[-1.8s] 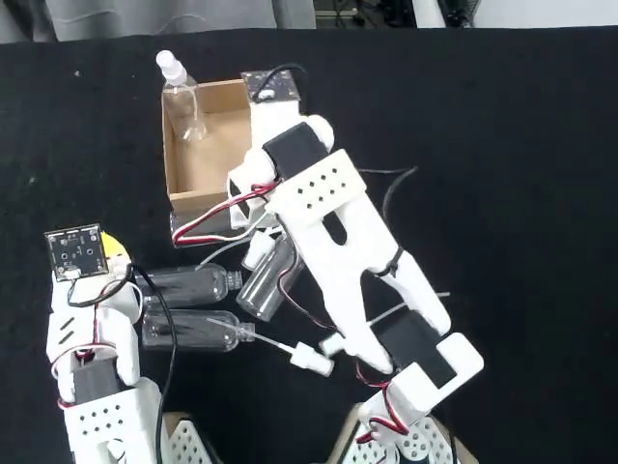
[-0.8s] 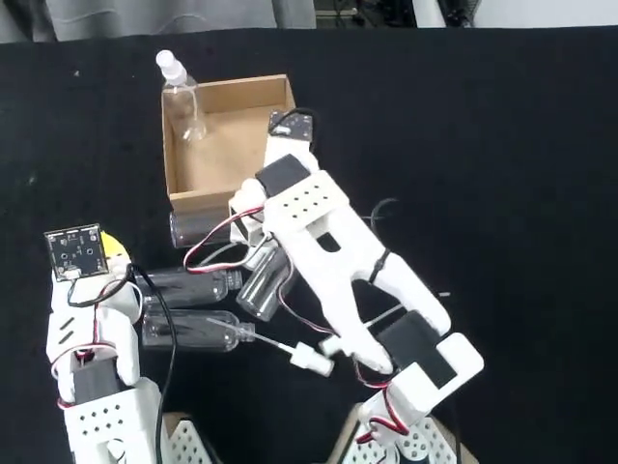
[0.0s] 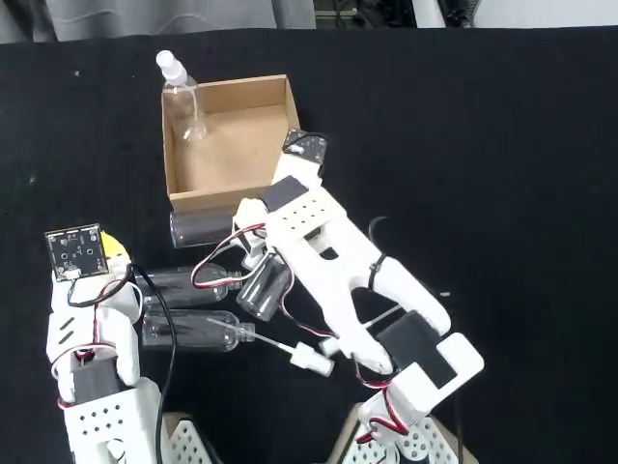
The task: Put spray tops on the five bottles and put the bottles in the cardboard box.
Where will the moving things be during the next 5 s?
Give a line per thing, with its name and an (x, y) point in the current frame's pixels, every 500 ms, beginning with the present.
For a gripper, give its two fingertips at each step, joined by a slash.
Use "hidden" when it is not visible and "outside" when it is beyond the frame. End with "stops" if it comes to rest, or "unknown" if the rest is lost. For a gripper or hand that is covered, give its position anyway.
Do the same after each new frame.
clear plastic bottle: (273, 273) (273, 273) (273, 273) (276, 273) (286, 277) (323, 270) (357, 263) (366, 251) stops
right gripper: (264, 255)/(303, 273) (264, 255)/(303, 273) (264, 257)/(303, 276) (268, 256)/(305, 280) (273, 258)/(311, 276) (307, 259)/(348, 270) (337, 257)/(380, 257) (346, 250)/(388, 246) (347, 250)/(389, 248) (348, 247)/(390, 247) (348, 244)/(392, 245)

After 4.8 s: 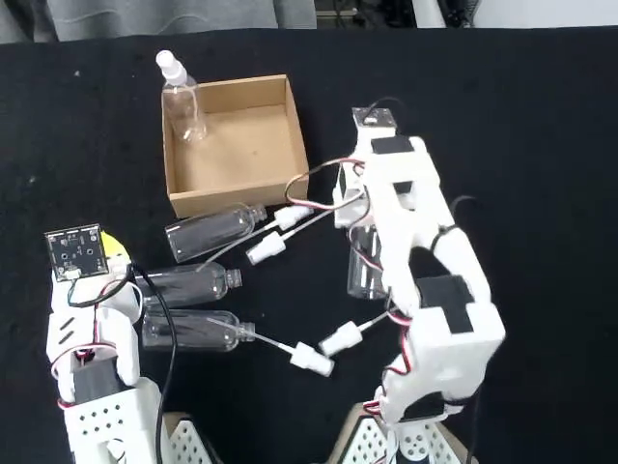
clear plastic bottle: (369, 253) (370, 254) (372, 254) (374, 255) (378, 256) (380, 251) (382, 245) (382, 235) (382, 225) (386, 218) (394, 214)
left gripper: (95, 233)/(102, 231) (95, 233)/(102, 231) (95, 233)/(102, 231) (95, 233)/(102, 231) (95, 233)/(102, 231) (95, 233)/(102, 231) (95, 233)/(102, 231) (95, 233)/(102, 231) (95, 233)/(102, 231) (108, 232)/(116, 230) (130, 230)/(139, 229)
right gripper: (348, 244)/(391, 246) (349, 244)/(393, 245) (351, 244)/(394, 244) (353, 245)/(396, 244) (355, 246)/(400, 242) (357, 241)/(403, 237) (358, 233)/(407, 230) (358, 220)/(407, 219) (357, 208)/(408, 208) (362, 200)/(414, 200) (371, 194)/(423, 194)

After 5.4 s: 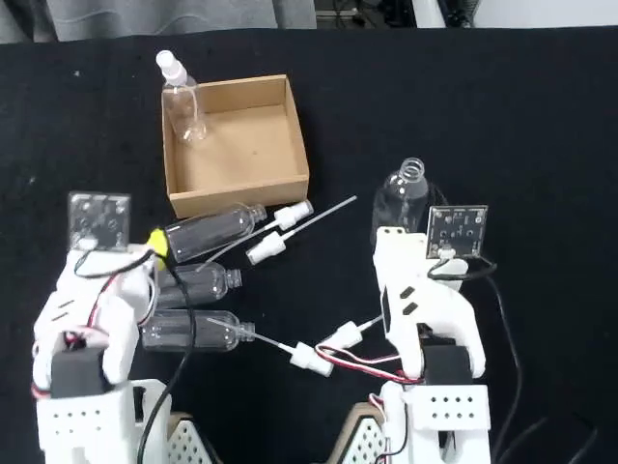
clear plastic bottle: (400, 210) (419, 207) (427, 208) (430, 208) (438, 208) stops
left gripper: (148, 228)/(157, 228) (190, 236)/(199, 239) (223, 246)/(234, 251) (241, 240)/(255, 248) (253, 216)/(271, 229) (269, 203)/(289, 218) (285, 199)/(303, 216) (288, 198)/(305, 218) (289, 201)/(304, 224) stops
right gripper: (378, 189)/(431, 189) (398, 186)/(452, 191) (407, 186)/(461, 193) (409, 186)/(464, 194) (419, 184)/(473, 194) stops

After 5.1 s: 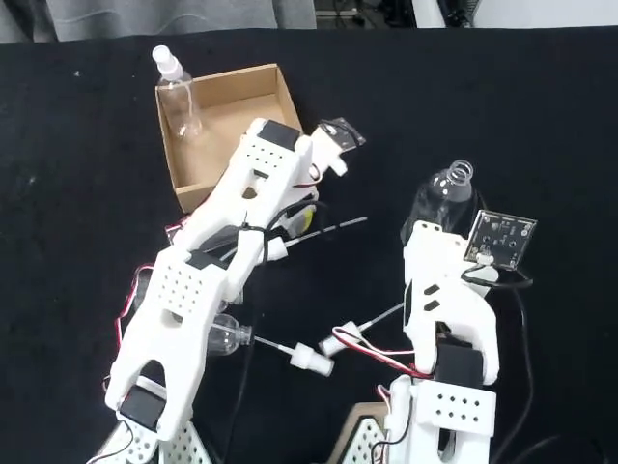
clear plastic bottle: (438, 208) (438, 208) (438, 208) (438, 208) (438, 208) (438, 208) (438, 208) (435, 208) (421, 207) (400, 208) (368, 222)
white spray top with tube: (273, 225) (274, 225) (275, 226) (277, 229) hidden hidden hidden hidden (244, 206) (235, 196) (222, 188)
left gripper: (290, 203)/(305, 227) (292, 206)/(307, 228) (295, 210)/(306, 226) (298, 215)/(307, 226) (293, 206)/(302, 217) (287, 197)/(297, 208) (281, 188)/(292, 198) (272, 190)/(284, 199) (264, 184)/(276, 192) (243, 164)/(261, 167) (224, 159)/(242, 159)
right gripper: (419, 184)/(473, 194) (419, 184)/(473, 194) (419, 184)/(473, 194) (419, 184)/(473, 194) (419, 184)/(473, 194) (419, 184)/(473, 194) (419, 184)/(473, 194) (415, 185)/(469, 193) (400, 187)/(455, 189) (377, 190)/(430, 187) (343, 206)/(393, 194)

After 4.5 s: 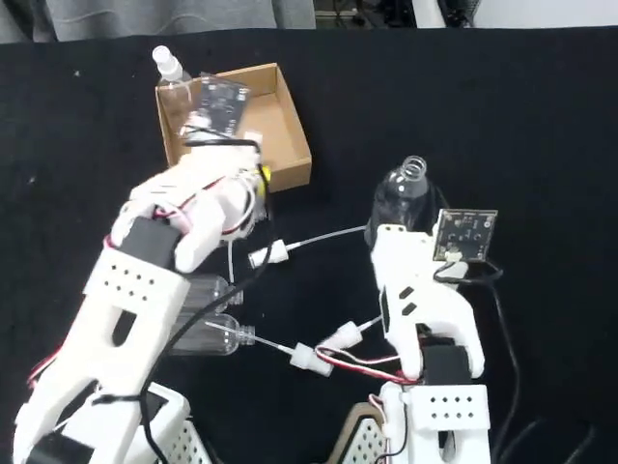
clear plastic bottle: (400, 208) (368, 222) (337, 235) (316, 246) (302, 258) (282, 272) (274, 279) (270, 281) stops
white spray top with tube: (235, 196) (222, 188) (209, 180) (196, 171) (179, 165) (160, 165) (159, 172) (173, 183) (193, 193) (195, 193) (182, 188)
left gripper: (243, 164)/(261, 167) (224, 159)/(242, 159) (204, 153)/(223, 151) (184, 149)/(207, 144) (160, 147)/(189, 141) (137, 150)/(167, 141) (133, 158)/(165, 148) (148, 167)/(181, 159) (169, 175)/(203, 170) (170, 175)/(205, 170) (156, 174)/(191, 168)
right gripper: (377, 190)/(430, 187) (343, 206)/(393, 194) (310, 221)/(355, 201) (288, 233)/(331, 209) (274, 247)/(313, 220) (254, 266)/(288, 234) (245, 275)/(279, 240) (241, 278)/(273, 243) (239, 281)/(269, 246) stops

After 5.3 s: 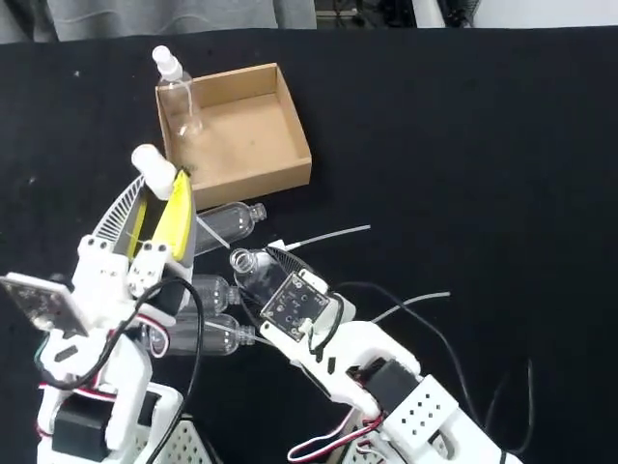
white spray top with tube: (172, 188) (174, 188) (186, 198) (196, 204) (212, 215) (216, 222) (223, 229) (232, 236) (241, 242) (242, 252) (241, 260)
left gripper: (147, 175)/(182, 168) (149, 176)/(183, 169) (161, 183)/(195, 178) (170, 186)/(204, 183) (187, 195)/(219, 195) (191, 202)/(223, 202) (199, 208)/(230, 209) (209, 214)/(239, 217) (219, 219)/(249, 224) (215, 221)/(250, 226) (210, 221)/(249, 227)

